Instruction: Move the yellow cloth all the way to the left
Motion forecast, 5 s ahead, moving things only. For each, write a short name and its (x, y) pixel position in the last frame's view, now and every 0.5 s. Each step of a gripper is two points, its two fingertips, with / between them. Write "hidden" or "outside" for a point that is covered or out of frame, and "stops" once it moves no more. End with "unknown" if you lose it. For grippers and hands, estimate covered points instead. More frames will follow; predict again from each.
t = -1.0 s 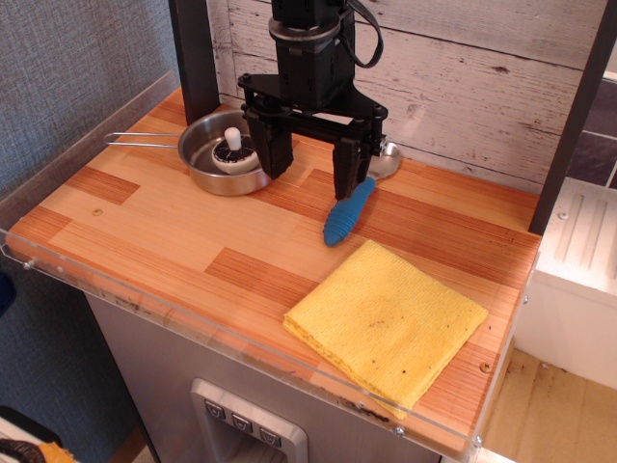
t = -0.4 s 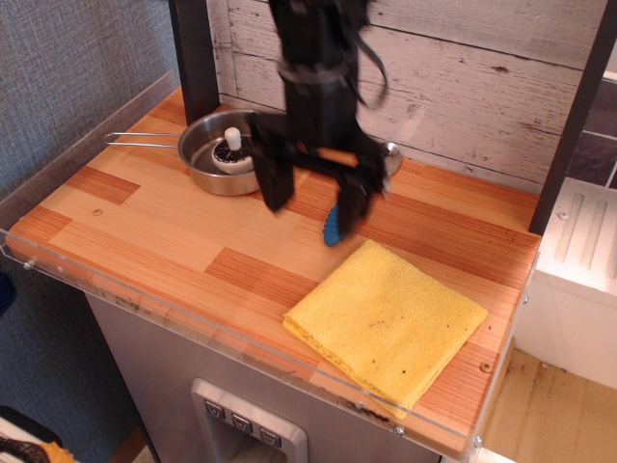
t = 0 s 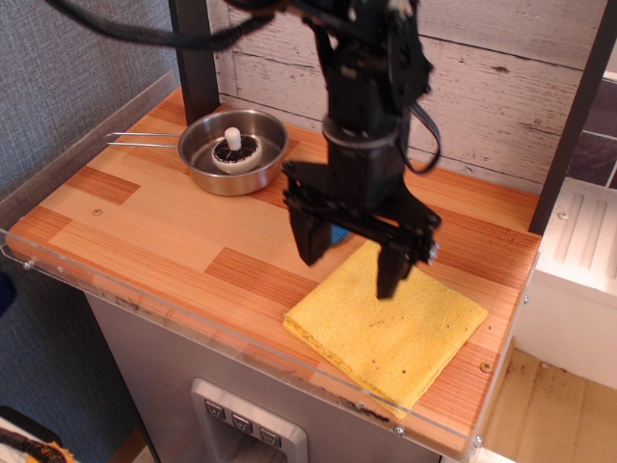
yellow cloth: (386, 324) (386, 324) (390, 324) (393, 323) (358, 320) (283, 301) (205, 275) (153, 251) (134, 231) (130, 223) (122, 236)
black robot gripper: (311, 263)/(384, 297) (334, 294)/(401, 335) (350, 308)/(410, 351) (353, 309)/(412, 351) (319, 308)/(375, 349) (243, 296)/(296, 329) (165, 276)/(216, 300) (116, 253)/(164, 277) (103, 229)/(147, 252) (99, 218)/(142, 241) (86, 222)/(133, 240)

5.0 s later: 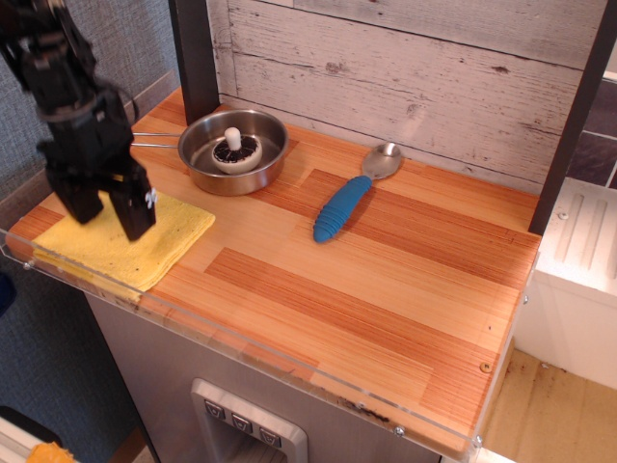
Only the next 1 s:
black robot gripper: (86, 222)/(133, 240) (103, 204)/(151, 227) (162, 205)/(218, 239)

